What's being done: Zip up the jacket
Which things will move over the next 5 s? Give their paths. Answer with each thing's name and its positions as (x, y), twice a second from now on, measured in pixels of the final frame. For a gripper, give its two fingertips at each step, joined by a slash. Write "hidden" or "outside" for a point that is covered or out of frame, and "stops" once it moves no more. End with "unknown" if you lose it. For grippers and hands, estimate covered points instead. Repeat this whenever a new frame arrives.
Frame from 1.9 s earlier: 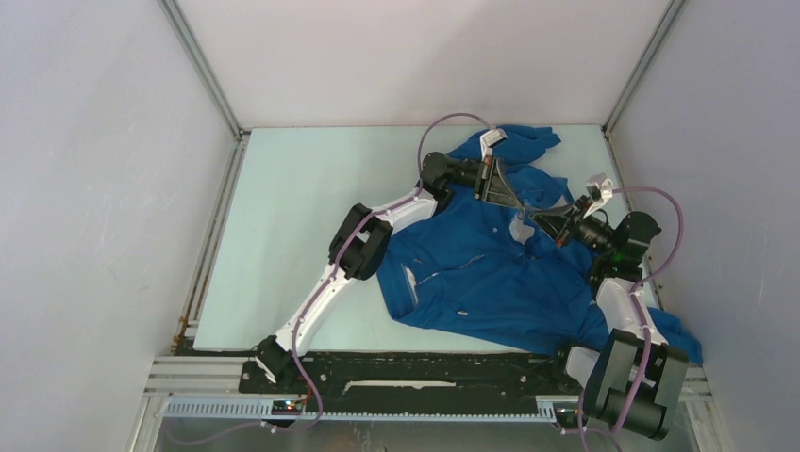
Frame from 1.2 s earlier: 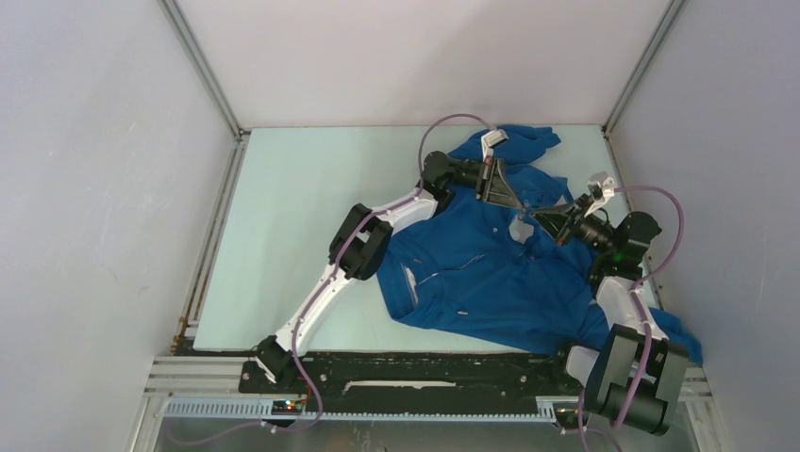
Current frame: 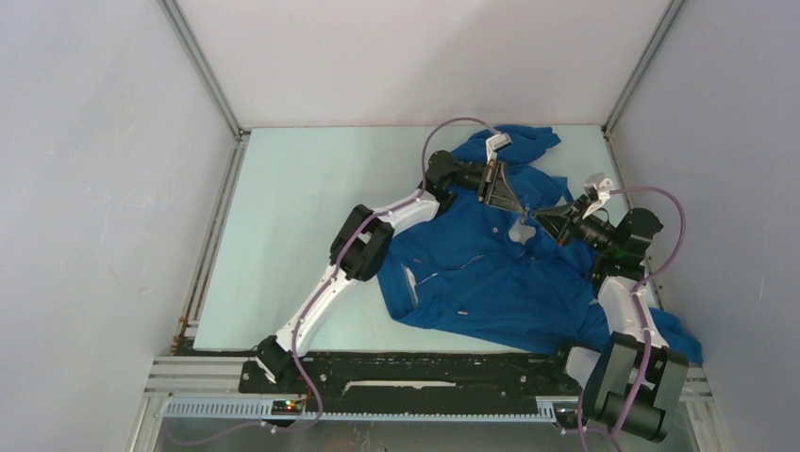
robot's left gripper: (524, 212)/(524, 212) (523, 214)/(523, 214) (521, 213)/(521, 213) (520, 217)/(520, 217) (519, 217)/(519, 217) (519, 216)/(519, 216) (520, 212)/(520, 212) (523, 216)/(523, 216) (524, 210)/(525, 211) (495, 199)/(500, 199) (522, 214)/(523, 208)
robot's right gripper: (532, 211)/(532, 211) (533, 210)/(533, 210) (526, 210)/(526, 210) (526, 211)/(526, 211) (520, 210)/(520, 210) (530, 205)/(530, 205) (530, 200)/(530, 200) (531, 200)/(531, 200) (538, 197)/(538, 197) (548, 192)/(548, 192) (548, 193)/(548, 193)

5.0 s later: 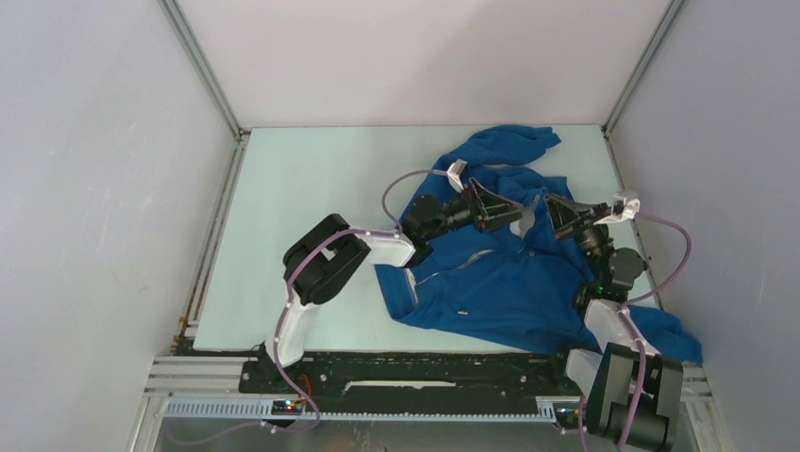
robot's left gripper: (521, 212)/(521, 205) (522, 215)/(522, 205) (532, 215)/(532, 203) (524, 215)/(526, 203) (534, 204)/(535, 191) (542, 202)/(541, 187) (545, 200)/(542, 187) (537, 205)/(535, 198) (536, 201)/(535, 200) stops

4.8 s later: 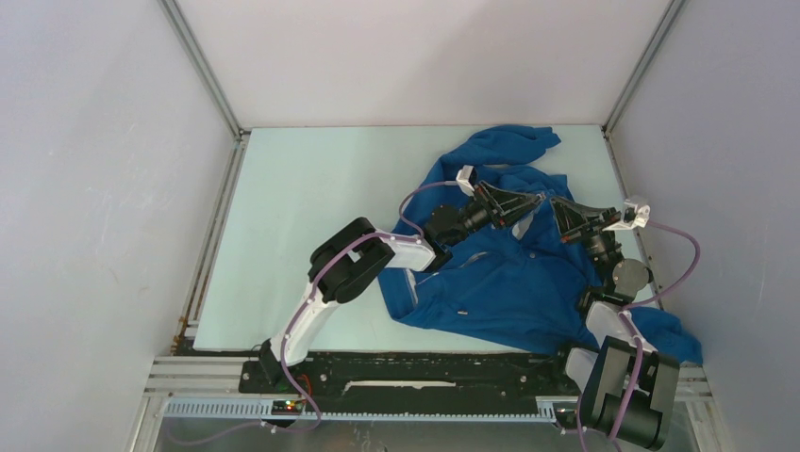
robot's left gripper: (535, 198)/(535, 196) (535, 198)/(535, 196) (535, 198)/(535, 197) (535, 195)/(535, 194) (537, 193)/(536, 192) (538, 194)/(538, 194) (531, 218)/(531, 218) (499, 241)/(499, 241) (430, 271)/(430, 271) (390, 288)/(390, 288) (351, 285)/(381, 277)
robot's right gripper: (555, 195)/(555, 195) (555, 195)/(555, 195) (555, 195)/(555, 195) (555, 195)/(555, 195) (554, 195)/(554, 195) (555, 195)/(555, 195) (575, 195)/(575, 195) (617, 184)/(617, 184) (631, 188)/(631, 188) (628, 194)/(628, 194) (621, 194)/(645, 223)

